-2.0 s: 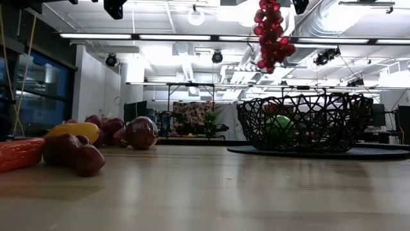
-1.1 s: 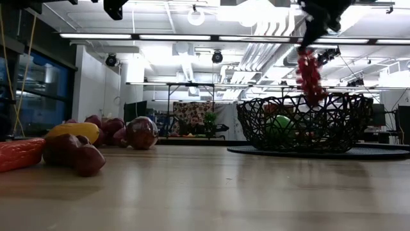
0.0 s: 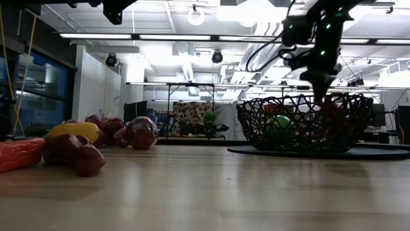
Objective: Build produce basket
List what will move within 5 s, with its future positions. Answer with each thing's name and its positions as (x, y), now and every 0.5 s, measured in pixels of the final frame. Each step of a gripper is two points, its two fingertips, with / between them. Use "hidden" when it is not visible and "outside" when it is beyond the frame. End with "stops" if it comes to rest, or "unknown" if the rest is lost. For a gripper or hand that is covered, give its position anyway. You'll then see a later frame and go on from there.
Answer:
red grape bunch: (333, 122) (322, 132) (316, 134) stops
robot's left gripper: outside outside outside outside outside outside (145, 1)/outside (144, 8)/outside (149, 29)/(143, 14) (146, 66)/(128, 50) (118, 103)/(62, 89)
robot's right gripper: (316, 103)/(316, 103) (295, 119)/(295, 119) (291, 118)/(291, 118) (293, 118)/(294, 117) (290, 119)/(292, 118) (284, 98)/(290, 96) (281, 35)/(280, 47) (283, 20)/(279, 30) (283, 20)/(279, 30) (283, 21)/(279, 31) (283, 25)/(280, 35)

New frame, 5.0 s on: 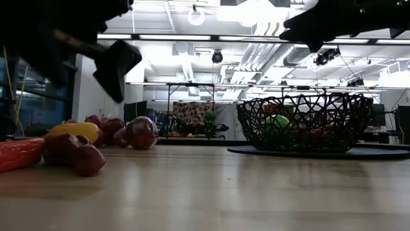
reddish-brown sweet potato: (73, 155) (73, 155) (80, 154) (92, 148) (130, 89) (173, 22) (168, 18) (179, 17) (213, 22) (238, 31) (240, 32)
robot's left gripper: (118, 103)/(62, 89) (111, 158)/(52, 164) (112, 159)/(69, 166) (104, 159)/(84, 163) (146, 95)/(136, 96) (185, 21)/(182, 15) (176, 21)/(174, 14) (182, 23)/(180, 16) (226, 27)/(227, 19) (248, 32)/(250, 24) (248, 33)/(250, 25)
robot's right gripper: (283, 25)/(280, 35) (284, 27)/(280, 37) (284, 29)/(280, 39) (284, 32)/(281, 42) (284, 32)/(281, 41) (285, 33)/(281, 43) (284, 30)/(280, 40) (275, 24)/(272, 35) (249, 17)/(246, 29) (236, 5)/(233, 18) (232, 11)/(230, 23)

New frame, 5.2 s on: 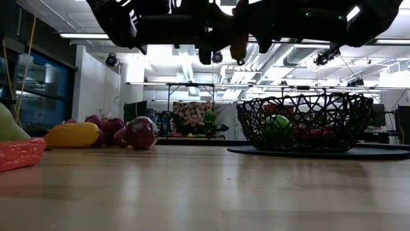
reddish-brown sweet potato: (240, 32) (241, 34) (259, 39) (275, 46) (289, 68) (314, 117) (324, 135) (325, 138) stops
robot's left gripper: (248, 33)/(250, 25) (247, 35)/(250, 21) (219, 21)/(219, 6) (170, 32)/(166, 20) (167, 28)/(163, 15) (167, 28)/(163, 15) (167, 30)/(164, 17) (167, 30)/(164, 17) (167, 30)/(164, 18) (165, 37)/(167, 30) outside
robot's right gripper: (232, 13)/(230, 21) (232, 15)/(231, 19) (247, 26)/(246, 29) (267, 27)/(266, 30) (276, 66)/(277, 67) (292, 117)/(292, 116) (308, 136)/(306, 135) (308, 137)/(305, 133) (282, 109)/(280, 106) (239, 33)/(241, 38) outside

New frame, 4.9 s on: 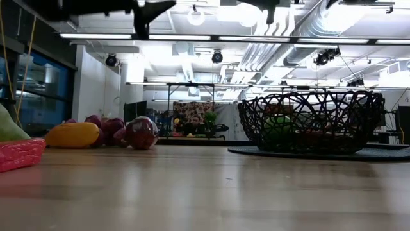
robot's left gripper: (177, 2)/outside outside outside outside stops
robot's right gripper: outside outside outside outside outside/(358, 17) outside outside outside outside outside outside

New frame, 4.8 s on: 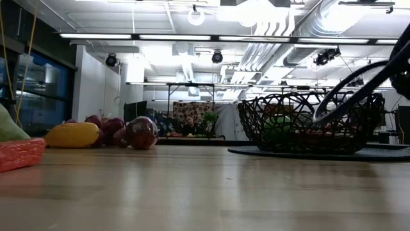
dark green cucumber: hidden hidden (272, 2) (268, 5) (270, 12) (273, 35) (277, 82) (281, 128) (280, 133) (279, 137) (279, 137)
robot's right gripper: outside outside/(409, 70) outside/(265, 12) outside/(262, 4) outside/(262, 5) (268, 53)/(277, 61) (269, 115)/(281, 118) (272, 134)/(286, 135) (269, 133)/(283, 134) (267, 132)/(286, 134) (262, 102)/(285, 106)

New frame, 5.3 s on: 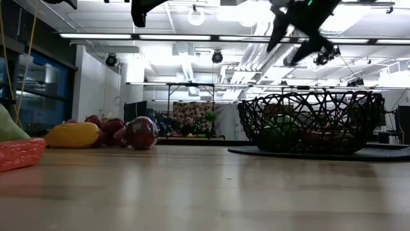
robot's left gripper: outside outside outside outside outside (165, 7)/outside (132, 87)/(147, 77) (137, 102)/(154, 93) (132, 105)/(157, 92) (133, 112)/(160, 98) (126, 104)/(155, 99)
robot's right gripper: (267, 53)/(288, 64) (269, 7)/(278, 27) outside/(257, 13) outside outside outside/(259, 3) outside/(258, 7) stops

